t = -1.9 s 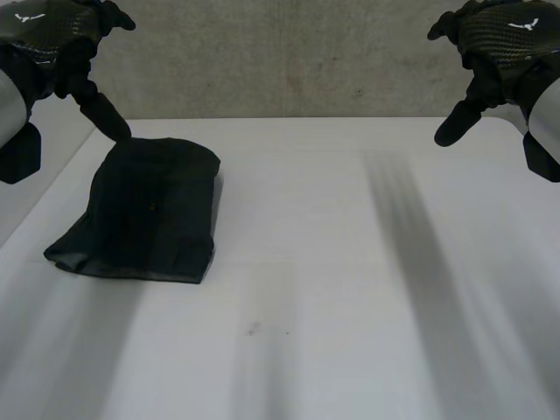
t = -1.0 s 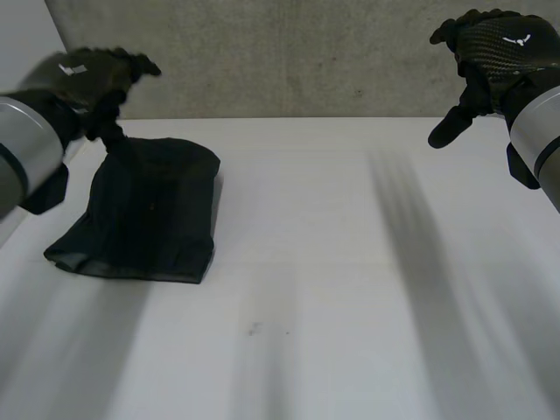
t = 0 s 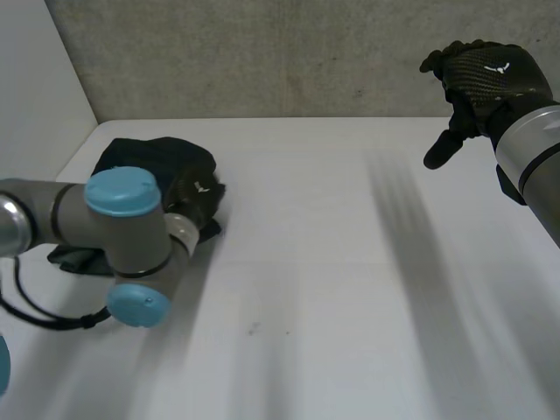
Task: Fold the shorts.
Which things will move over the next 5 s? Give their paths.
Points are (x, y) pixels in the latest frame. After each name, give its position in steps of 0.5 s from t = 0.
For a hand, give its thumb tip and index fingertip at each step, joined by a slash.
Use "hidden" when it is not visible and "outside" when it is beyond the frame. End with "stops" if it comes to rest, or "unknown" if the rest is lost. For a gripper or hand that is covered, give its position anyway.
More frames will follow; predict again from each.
dark shorts: (140, 206) (231, 228) (265, 236) (261, 234) (258, 233) (245, 136) (270, 207) (292, 245) (298, 251) (295, 251) (293, 251)
left robot hand: (208, 223)/(222, 191) (281, 195)/(312, 122) (266, 195)/(297, 121) (193, 213)/(212, 166) (193, 191)/(207, 159) (118, 44)/(136, 18) (162, 74)/(175, 46) (210, 113)/(225, 53) (226, 183)/(240, 113) (216, 272)/(228, 219) (207, 360)/(216, 325)
right robot hand: (430, 165)/(422, 70) (440, 158)/(430, 63) (381, 209)/(368, 126) (277, 300)/(259, 234) (273, 238)/(263, 206) (415, 74)/(400, 48) (417, 95)/(405, 73) (411, 125)/(406, 75) (408, 175)/(403, 112) (410, 233)/(398, 184) (411, 291)/(394, 255)

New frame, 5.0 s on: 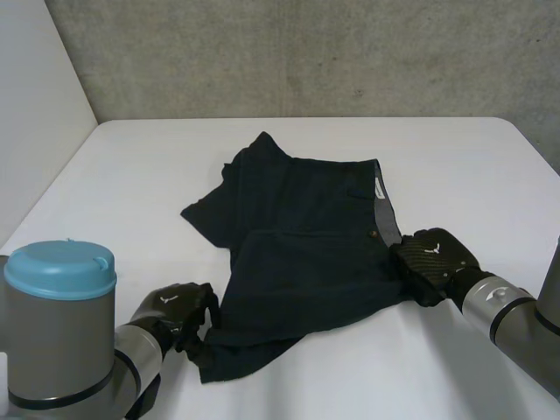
dark shorts: (293, 251) (293, 232) (293, 236) (293, 219) (304, 243) (308, 150) (289, 135) (284, 214) (309, 239) (327, 233) (321, 236)
left robot hand: (207, 360)/(216, 325) (185, 273)/(196, 247) (196, 270)/(208, 234) (204, 223)/(218, 188) (195, 208)/(208, 179) outside (171, 123)/(179, 98) (178, 264)/(189, 244) (208, 234)/(220, 213) (236, 168)/(247, 131) (234, 190)/(250, 102)
right robot hand: (411, 291)/(394, 255) (415, 280)/(402, 254) (407, 327)/(380, 251) (407, 252)/(395, 220) (411, 225)/(394, 199) outside (385, 131)/(369, 107) (393, 252)/(373, 226) (412, 256)/(395, 232) (418, 210)/(404, 179) (424, 217)/(408, 154)

